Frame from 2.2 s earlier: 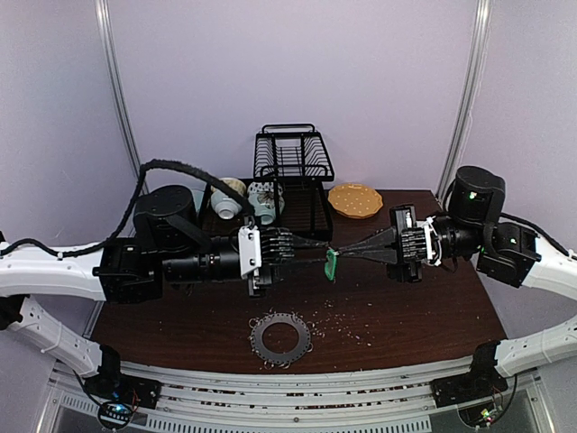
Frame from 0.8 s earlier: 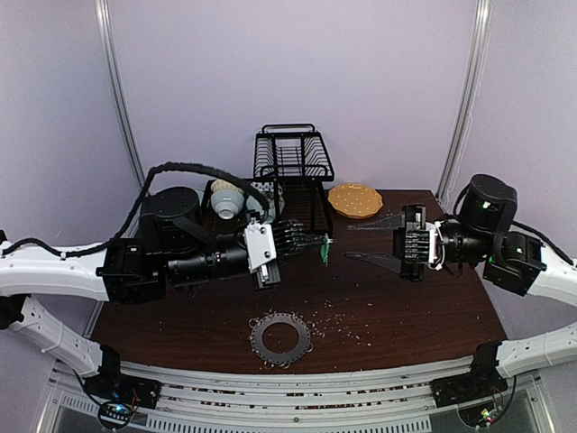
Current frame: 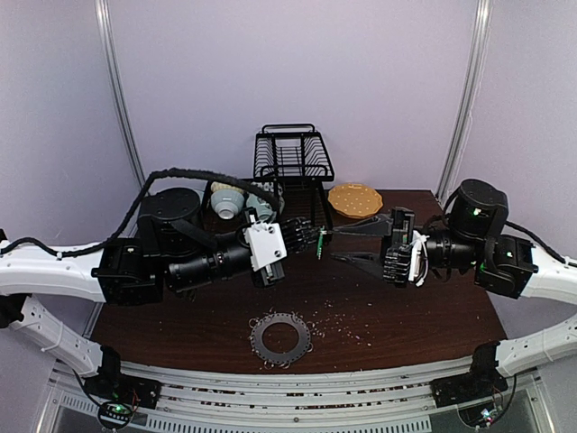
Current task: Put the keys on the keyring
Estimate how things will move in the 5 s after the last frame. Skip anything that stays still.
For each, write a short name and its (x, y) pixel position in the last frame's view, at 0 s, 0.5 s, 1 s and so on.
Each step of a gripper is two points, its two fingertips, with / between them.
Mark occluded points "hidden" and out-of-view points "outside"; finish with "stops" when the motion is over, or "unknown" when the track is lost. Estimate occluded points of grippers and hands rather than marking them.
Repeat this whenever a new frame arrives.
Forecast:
robot's right gripper: (332, 252)/(334, 231) (329, 253)/(331, 233) (332, 249)/(334, 233) (332, 246)/(333, 236) (330, 245)/(331, 235) (330, 241)/(332, 230) (336, 234)/(337, 228) (340, 217)/(343, 210) (334, 220)/(334, 218) (331, 221)/(333, 215) (341, 226)/(344, 205)

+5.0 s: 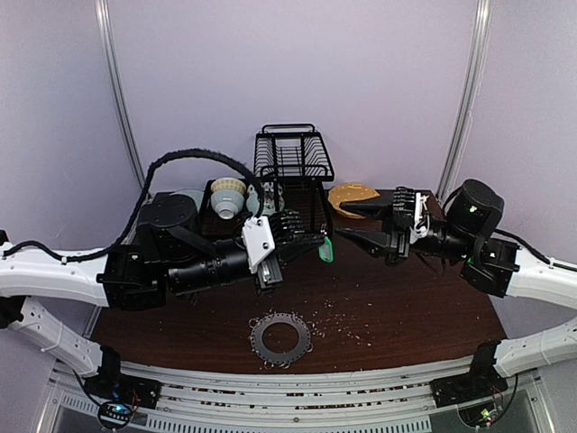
key with green tag: (325, 247) (320, 257) (321, 267) (319, 269) (317, 267) (318, 264) (320, 261) (324, 255) (323, 252) (324, 249) (323, 244)
robot's left gripper: (321, 240)/(321, 240) (318, 254)/(318, 254) (317, 259)/(317, 259) (316, 262)/(316, 262) (316, 261)/(316, 261) (313, 246)/(314, 256) (315, 234)/(318, 254) (307, 231)/(309, 258) (314, 233)/(317, 250) (324, 231)/(325, 238) (322, 232)/(322, 232)
robot's right gripper: (337, 226)/(341, 206) (329, 239)/(325, 212) (331, 258)/(322, 235) (326, 261)/(320, 247) (324, 262)/(321, 255) (325, 253)/(325, 253) (324, 250)/(324, 250) (327, 240)/(327, 240) (327, 238)/(327, 238) (328, 238)/(328, 238) (332, 235)/(332, 230)

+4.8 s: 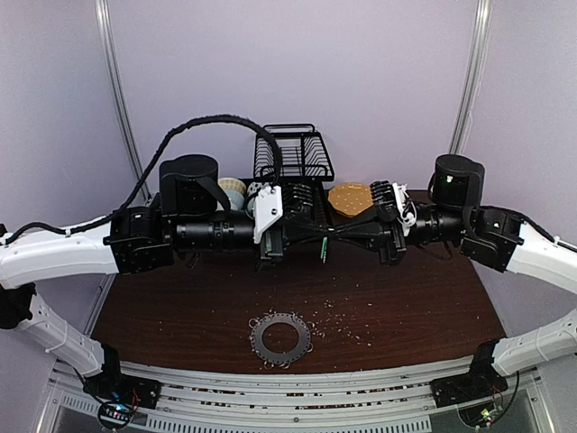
key with green tag: (325, 246) (319, 239) (318, 232) (322, 236) (320, 236) (327, 235) (332, 241) (336, 258) (339, 268) stops
robot's left gripper: (324, 230)/(324, 230) (314, 224)/(314, 224) (317, 220)/(317, 220) (318, 220)/(318, 220) (318, 221)/(318, 221) (317, 212)/(321, 238) (294, 219)/(303, 248) (255, 293)/(268, 316) (272, 307)/(277, 317) (274, 309)/(275, 311) (274, 310)/(277, 316)
robot's right gripper: (329, 233)/(329, 233) (340, 230)/(340, 210) (338, 221)/(337, 206) (331, 220)/(330, 211) (329, 219)/(329, 216) (329, 220)/(329, 220) (344, 229)/(344, 229) (342, 252)/(342, 252) (346, 257)/(346, 257) stops

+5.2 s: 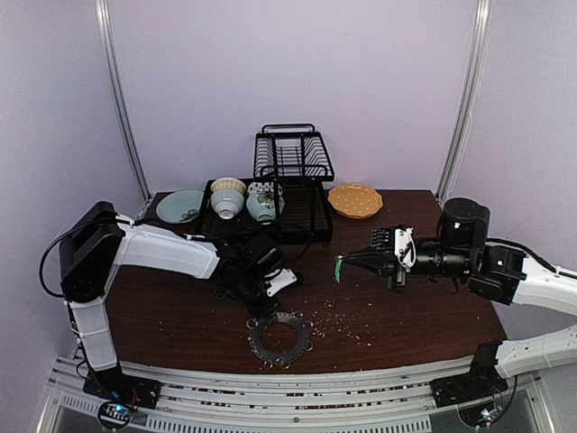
metal disc with keyrings: (279, 338) (274, 307) (269, 254) (256, 236) (245, 242) (244, 239) (242, 235) (239, 236) (234, 246) (231, 254) (231, 254)
robot's left gripper: (273, 312)/(273, 313) (277, 278)/(277, 278) (264, 225)/(264, 225) (254, 217)/(254, 217) (241, 218)/(241, 218) (242, 216)/(242, 216) (237, 216)/(237, 216) (236, 211)/(242, 217) (216, 201)/(231, 226) (182, 242)/(207, 249) (196, 252)/(212, 247)

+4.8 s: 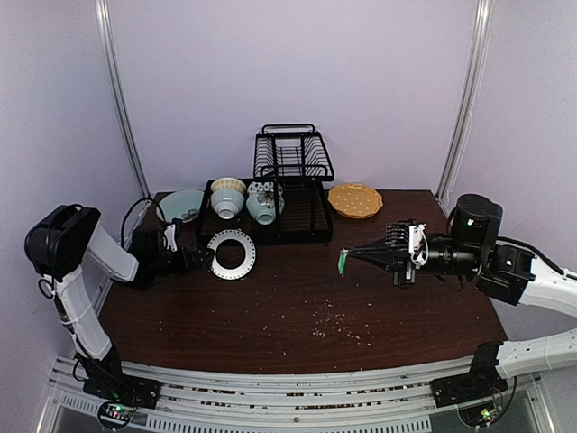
key with green tag: (343, 262) (338, 263) (339, 260) (340, 247) (342, 230) (341, 226) (336, 239) (334, 245) (327, 240) stops
metal disc with keyrings: (231, 254) (231, 254) (236, 250) (249, 239) (263, 234) (292, 269) (303, 279) (307, 283) stops
robot's left gripper: (193, 256)/(212, 252) (204, 248)/(217, 244) (218, 250)/(223, 249) (218, 246)/(219, 246) (252, 217)/(253, 219) (288, 244)/(288, 245) (298, 257)/(298, 259) (306, 259)/(306, 261) stops
robot's right gripper: (351, 251)/(351, 251) (346, 252)/(346, 252) (346, 254)/(346, 254) (347, 251)/(347, 251) (351, 214)/(351, 214) (347, 218)/(347, 218) (343, 232)/(343, 232) (339, 243)/(339, 243) (332, 249)/(332, 249) (334, 236)/(334, 236) (333, 241)/(333, 241)

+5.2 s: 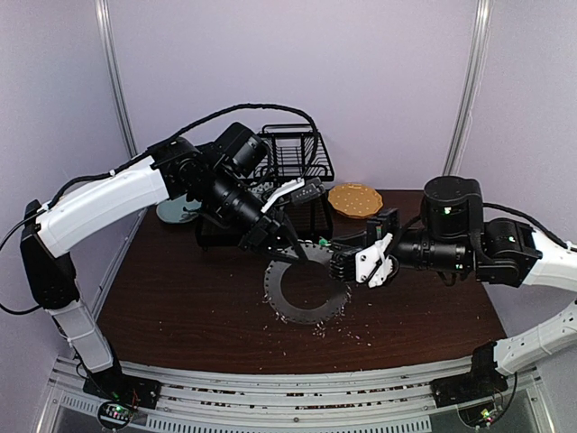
key with green tag: (325, 244) (326, 247) (330, 250) (330, 251) (325, 259) (326, 252) (337, 243) (336, 245) (328, 260) (327, 271) (344, 247)
robot's left gripper: (305, 260)/(305, 262) (305, 265)/(305, 267) (309, 268)/(309, 270) (307, 262)/(307, 264) (307, 262)/(307, 264) (307, 262)/(307, 264) (306, 258)/(306, 261) (296, 281)/(295, 283) (305, 271)/(304, 273) (309, 267)/(309, 269) (308, 265)/(308, 267)
robot's right gripper: (332, 242)/(332, 242) (332, 244)/(332, 244) (339, 239)/(339, 239) (339, 245)/(339, 245) (337, 249)/(337, 249) (336, 251)/(336, 251) (337, 257)/(337, 257) (348, 240)/(348, 240) (338, 254)/(338, 254) (335, 260)/(335, 260) (357, 236)/(357, 236)

